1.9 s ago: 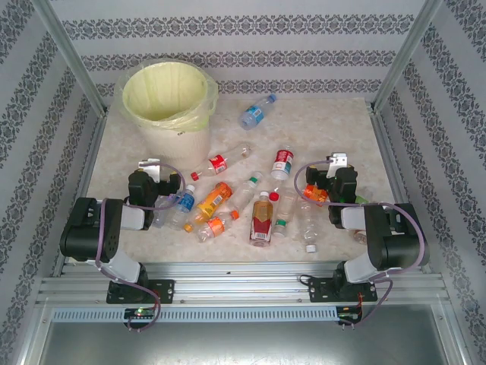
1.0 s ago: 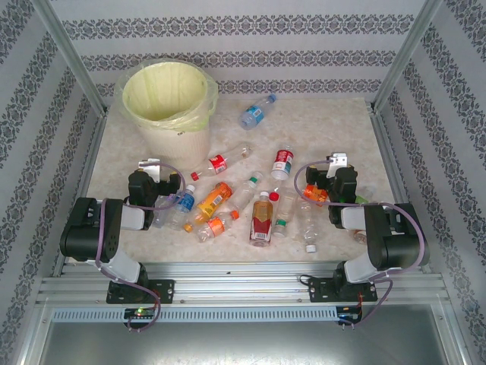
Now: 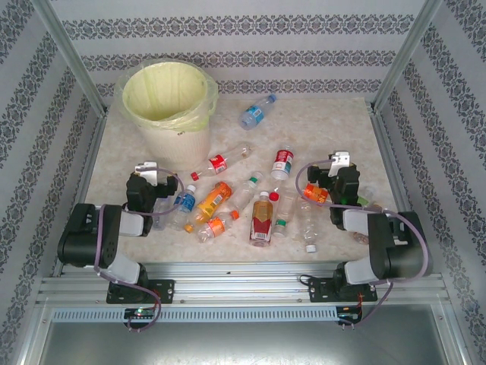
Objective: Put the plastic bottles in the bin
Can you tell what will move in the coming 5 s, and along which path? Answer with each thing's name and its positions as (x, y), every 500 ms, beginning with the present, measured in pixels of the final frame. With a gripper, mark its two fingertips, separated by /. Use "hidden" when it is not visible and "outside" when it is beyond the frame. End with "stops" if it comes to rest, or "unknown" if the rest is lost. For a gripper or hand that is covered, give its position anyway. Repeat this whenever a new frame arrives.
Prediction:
clear bottle with white cap: (308, 225) (308, 225) (308, 225) (308, 225) (308, 225) (308, 225) (308, 223) (307, 220) (306, 217) (295, 211) (277, 204)
robot's left gripper: (145, 171)/(171, 173) (137, 156)/(165, 155) (190, 143)/(217, 148) (235, 145)/(255, 158) (245, 169)/(259, 184) (244, 164)/(259, 180) (242, 162)/(258, 178) (243, 164)/(259, 180) (243, 164)/(259, 180) (242, 166)/(260, 175) (246, 177)/(262, 176)
robot's right gripper: (315, 163)/(341, 163) (327, 155)/(354, 163) (325, 174)/(350, 186) (307, 194)/(330, 205) (302, 212)/(325, 222) (299, 220)/(321, 229) (296, 225)/(317, 232) (297, 227)/(317, 232) (300, 225)/(316, 229) (288, 199)/(301, 201) (266, 197)/(275, 197)

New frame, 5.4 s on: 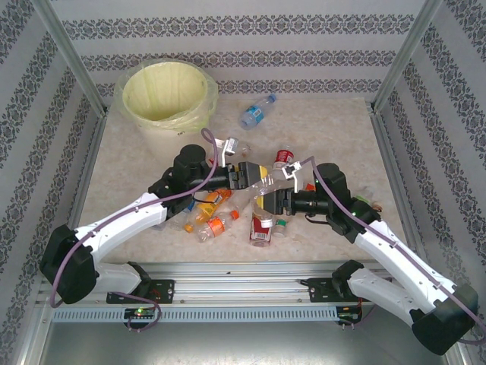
clear bottle with white cap: (264, 198) (261, 198) (260, 194) (243, 165) (219, 127) (194, 95) (186, 94) (177, 94) hidden hidden hidden
robot's left gripper: (255, 173)/(267, 172) (258, 177)/(267, 176) (258, 178)/(266, 179) (246, 147)/(256, 149) (210, 110)/(224, 111) (178, 69)/(195, 70) (160, 64)/(176, 63) (167, 82)/(181, 82) (167, 107)/(181, 108) (166, 118)/(187, 118) (163, 111)/(189, 109)
robot's right gripper: (258, 201)/(266, 199) (255, 200)/(263, 198) (255, 201)/(270, 197) (282, 200)/(300, 188) (300, 212)/(320, 190) (304, 213)/(325, 190) (308, 216)/(328, 193) (308, 218)/(329, 198) (306, 218)/(326, 198) (305, 216)/(326, 198) (304, 211)/(326, 196)

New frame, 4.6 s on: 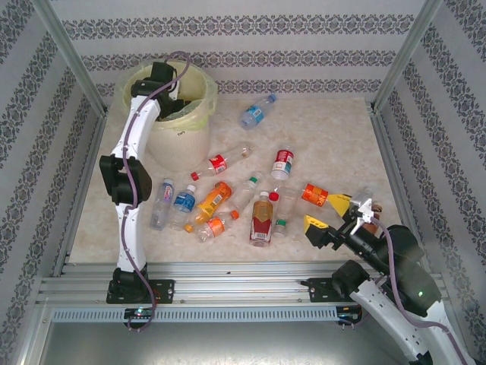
robot's left gripper: (165, 116)/(188, 116) (162, 106)/(188, 104) (157, 91)/(184, 87) (176, 117)/(201, 119) (216, 155)/(232, 168) (224, 163)/(237, 177) stops
robot's right gripper: (305, 215)/(326, 198) (303, 209)/(326, 196) (299, 198)/(326, 195) (301, 196)/(329, 203) (296, 206)/(320, 212) (284, 208)/(305, 214) (277, 207)/(298, 215) (276, 205)/(298, 212) (280, 209)/(301, 214) (279, 209)/(300, 213) (280, 207)/(296, 209)

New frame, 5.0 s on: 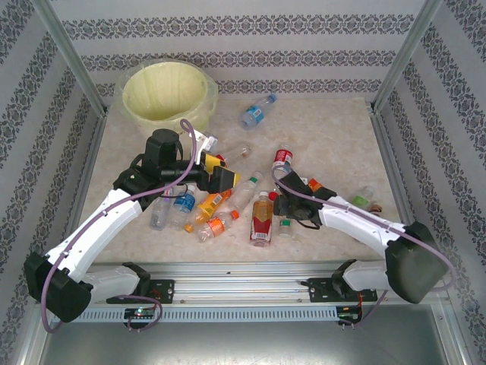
clear bottle with green neck band: (286, 211) (281, 204) (268, 194) (257, 186) (252, 179) (249, 181) (233, 160) (214, 134) (186, 92) (173, 83) (173, 93)
robot's left gripper: (225, 165)/(239, 177) (225, 165)/(240, 175) (233, 167)/(245, 170) (245, 159)/(248, 158) (249, 158)/(247, 155) (247, 159)/(246, 157) (230, 141)/(236, 141) (204, 116)/(218, 118) (171, 69)/(188, 70) (155, 60)/(171, 60) (165, 79)/(180, 80)
robot's right gripper: (280, 207)/(296, 209) (278, 199)/(293, 200) (265, 191)/(276, 192) (259, 178)/(263, 179) (258, 174)/(260, 175) (260, 176)/(265, 178) (284, 192)/(296, 184) (299, 206)/(316, 185) (302, 201)/(322, 181) stops

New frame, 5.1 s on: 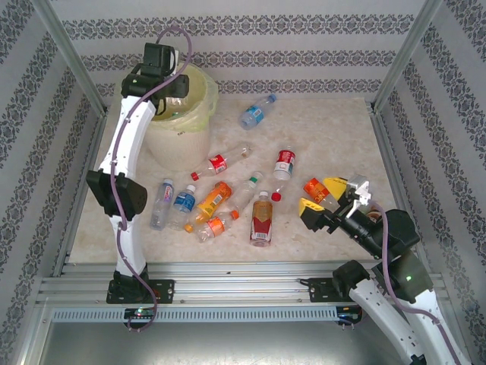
robot's left gripper: (167, 83)/(181, 84) (174, 108)/(189, 109) (170, 106)/(196, 107) (160, 88)/(189, 88) (183, 115)/(205, 115) (226, 143)/(243, 149) (234, 152)/(250, 161) (234, 153)/(251, 163) stops
robot's right gripper: (300, 198)/(322, 181) (299, 198)/(321, 181) (299, 198)/(320, 181) (297, 194)/(320, 180) (293, 186)/(318, 180) (312, 188)/(342, 195) (298, 199)/(324, 204) (299, 190)/(321, 196) (304, 188)/(329, 195) (304, 190)/(329, 196) (302, 196)/(327, 202)

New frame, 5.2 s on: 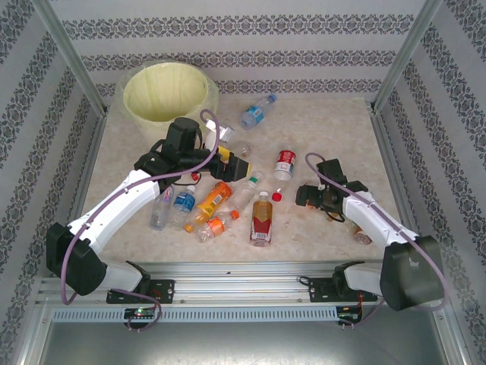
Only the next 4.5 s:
orange-label bottle with gold cap: (319, 200) (316, 196) (316, 192) (314, 195) (316, 195) (312, 186) (296, 164) (278, 156) (268, 158) (266, 159)
robot's left gripper: (234, 156)/(251, 167) (235, 159)/(251, 170) (234, 162)/(250, 174) (233, 152)/(250, 165) (238, 155)/(255, 163) (243, 153)/(259, 157) (252, 150)/(267, 151) (261, 149)/(272, 148) (264, 148)/(273, 146) (265, 147)/(271, 145)
robot's right gripper: (302, 198)/(327, 204) (301, 199)/(325, 205) (302, 198)/(323, 206) (307, 208)/(326, 215) (307, 208)/(322, 213) (305, 202)/(317, 205) (287, 180)/(297, 181) (270, 175)/(278, 175) (261, 178)/(268, 177) (259, 178)/(267, 178)

